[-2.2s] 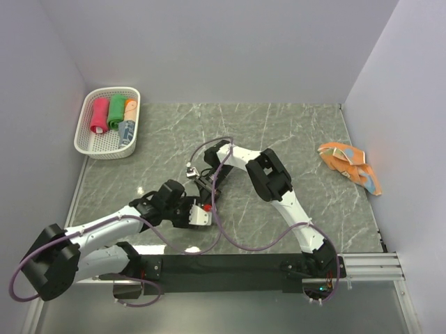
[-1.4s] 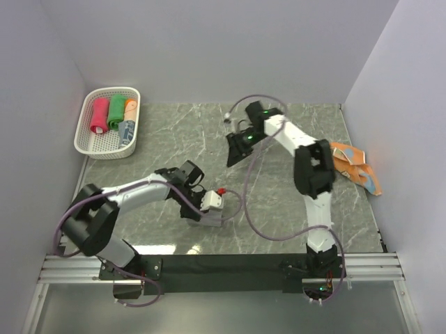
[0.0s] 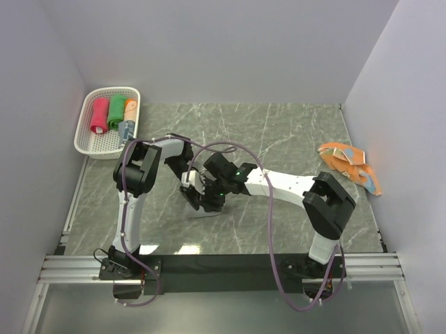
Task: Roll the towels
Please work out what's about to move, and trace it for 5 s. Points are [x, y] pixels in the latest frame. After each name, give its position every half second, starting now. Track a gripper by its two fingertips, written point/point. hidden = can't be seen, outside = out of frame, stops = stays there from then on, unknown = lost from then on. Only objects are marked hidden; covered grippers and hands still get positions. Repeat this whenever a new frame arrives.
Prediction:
grey rolled towel: [204, 209] [201, 207] [200, 204] [199, 203] [198, 203] [198, 203] [196, 202] [184, 191] [124, 139] [101, 142] [106, 140]
robot's left gripper: [198, 209]/[198, 209] [193, 201]/[196, 202] [156, 147]/[162, 151] [184, 196]/[187, 216] [195, 193]/[196, 211] [199, 195]/[199, 206] [199, 196]/[199, 206] [186, 194]/[190, 200] [114, 133]/[122, 132] [97, 142]/[104, 141] [100, 142]/[107, 140]
robot's right gripper: [206, 211]/[206, 200] [205, 206]/[205, 206] [203, 203]/[203, 203] [202, 200]/[202, 200] [201, 199]/[201, 199] [203, 197]/[203, 197] [209, 191]/[213, 187] [233, 166]/[242, 161] [237, 162]/[247, 159] [238, 167]/[248, 165] [238, 169]/[249, 167]

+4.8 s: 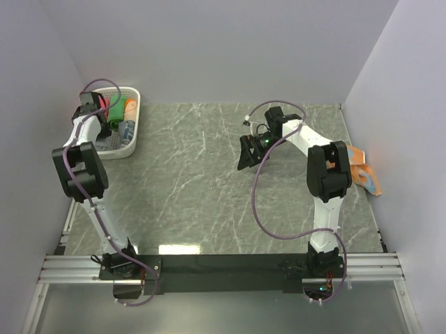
grey rolled towel: [103, 141] [111, 140] [114, 139] stops
orange polka-dot towel: [351, 165] [351, 165] [351, 165] [351, 165] [351, 165] [351, 165] [351, 165] [351, 165] [343, 166] [285, 172] [243, 174]
robot's left gripper: [97, 139]/[104, 137] [107, 141]/[114, 139] [114, 140]/[120, 137] [112, 141]/[122, 137] [109, 141]/[124, 136] [101, 133]/[119, 128] [139, 96]/[160, 106] [176, 124]/[191, 137] [176, 128]/[191, 140] [178, 135]/[193, 143] [191, 163]/[200, 163]
robot's right gripper: [238, 169]/[248, 166] [238, 170]/[249, 167] [238, 170]/[249, 168] [239, 170]/[249, 168] [238, 170]/[248, 168] [238, 170]/[249, 168] [264, 149]/[280, 145] [324, 138]/[346, 138] [325, 157]/[330, 157] [256, 159]/[262, 159] [256, 154]/[262, 153]

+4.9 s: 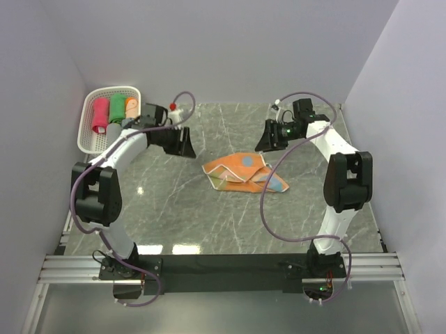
orange polka-dot towel: [243, 174] [243, 174] [243, 174] [244, 174] [245, 174] [244, 173] [240, 170] [234, 173] [235, 168] [232, 160] [231, 171]
robot's left gripper: [187, 155]/[196, 156] [192, 168]/[201, 166] [192, 170]/[202, 167] [205, 174]/[214, 171] [223, 178]/[231, 174] [227, 177]/[231, 175] [211, 168]/[211, 168] [176, 174]/[176, 174] [170, 138]/[170, 138] [162, 144]/[162, 144] [158, 156]/[158, 156]
robot's right gripper: [255, 150]/[262, 151] [244, 177]/[250, 167] [243, 179]/[248, 173] [243, 173]/[243, 173] [242, 177]/[242, 177] [243, 176]/[243, 176] [260, 162]/[260, 162] [287, 161]/[287, 161] [298, 141]/[298, 141] [304, 145]/[304, 145] [307, 151]/[307, 151]

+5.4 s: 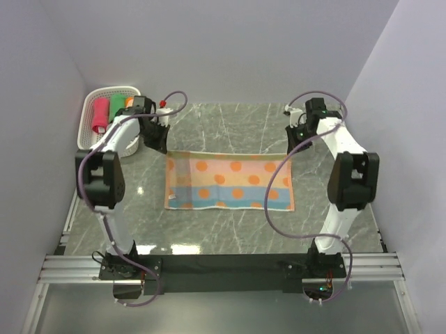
orange polka-dot towel: [229, 181] [229, 174] [229, 168] [229, 168] [229, 168] [229, 170] stops
robot's left gripper: [166, 152]/[166, 152] [164, 139]/[173, 141] [168, 176]/[168, 176] [175, 186]/[175, 186] [174, 189]/[174, 189] [173, 190]/[173, 190] [170, 194]/[170, 194] [173, 171]/[178, 173] [162, 143]/[165, 143] stops
robot's right gripper: [289, 154]/[289, 154] [286, 138]/[294, 136] [284, 173]/[284, 173] [283, 182]/[283, 182] [286, 186]/[286, 186] [290, 190]/[290, 190] [290, 196]/[290, 196] [281, 173]/[286, 172] [283, 144]/[287, 144] [281, 146]/[286, 146] [282, 148]/[282, 148]

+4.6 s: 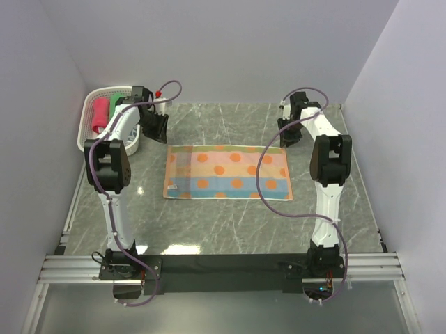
orange polka-dot towel: [228, 173] [228, 173] [228, 173] [228, 173] [228, 173] [227, 172] [227, 180] [226, 184] [225, 176] [225, 181] [226, 185]
robot's left gripper: [162, 141]/[167, 142] [163, 144]/[168, 145] [168, 144]/[173, 145] [169, 146]/[173, 146] [171, 146]/[171, 146] [167, 142]/[167, 142] [162, 159]/[162, 159] [162, 178]/[162, 178] [160, 149]/[160, 149] [158, 181]/[158, 181] [160, 183]/[160, 183]
robot's right gripper: [281, 147]/[286, 146] [282, 148]/[282, 148] [282, 148]/[282, 148] [282, 148]/[282, 148] [282, 148]/[282, 148] [284, 143]/[284, 143] [289, 157]/[289, 157] [287, 173]/[287, 173] [289, 153]/[289, 153] [289, 175]/[289, 175] [289, 174]/[289, 174]

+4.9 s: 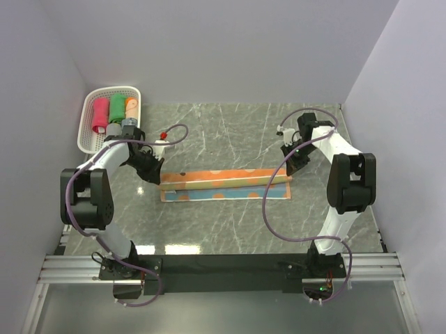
robot's left gripper: [160, 183]/[160, 183] [160, 188]/[160, 188] [162, 190]/[162, 190] [161, 192]/[161, 192] [161, 192]/[161, 192] [161, 189]/[161, 189] [157, 188]/[162, 192] [167, 181]/[170, 183] [163, 190]/[165, 191] [166, 174]/[167, 174] [165, 168]/[166, 168]
robot's right gripper: [289, 174]/[289, 174] [289, 180]/[289, 180] [289, 181]/[289, 181] [286, 190]/[286, 190] [287, 187]/[287, 187] [288, 176]/[288, 176] [286, 184]/[293, 181] [277, 177]/[282, 175] [280, 185]/[285, 184] [277, 167]/[280, 166] [281, 169]/[281, 169]

